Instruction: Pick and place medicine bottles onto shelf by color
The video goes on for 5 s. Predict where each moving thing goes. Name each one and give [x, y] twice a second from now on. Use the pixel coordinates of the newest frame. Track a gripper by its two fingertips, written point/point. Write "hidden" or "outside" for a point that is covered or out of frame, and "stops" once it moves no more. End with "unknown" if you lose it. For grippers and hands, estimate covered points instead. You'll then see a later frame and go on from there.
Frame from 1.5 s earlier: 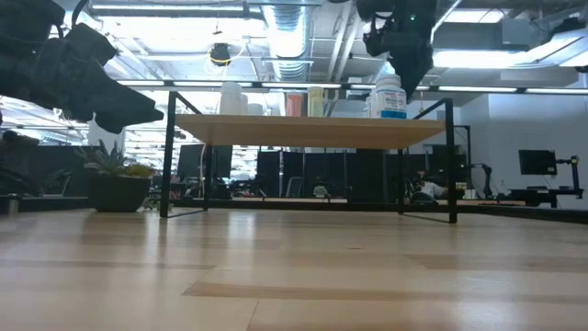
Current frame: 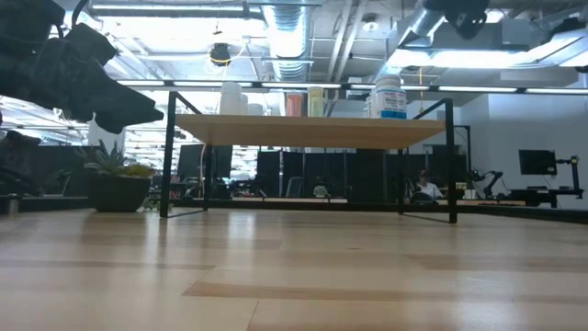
robot's left gripper: [162, 118]/[154, 110] [162, 118]/[154, 110] [162, 87]/[147, 74] [152, 78]/[135, 64] [151, 76]/[134, 60] [151, 77]/[134, 60] [148, 77]/[129, 59] stops
robot's right gripper: outside/[425, 13] outside outside outside outside/[501, 10] [512, 33]/[492, 48] [498, 61]/[482, 73] stops

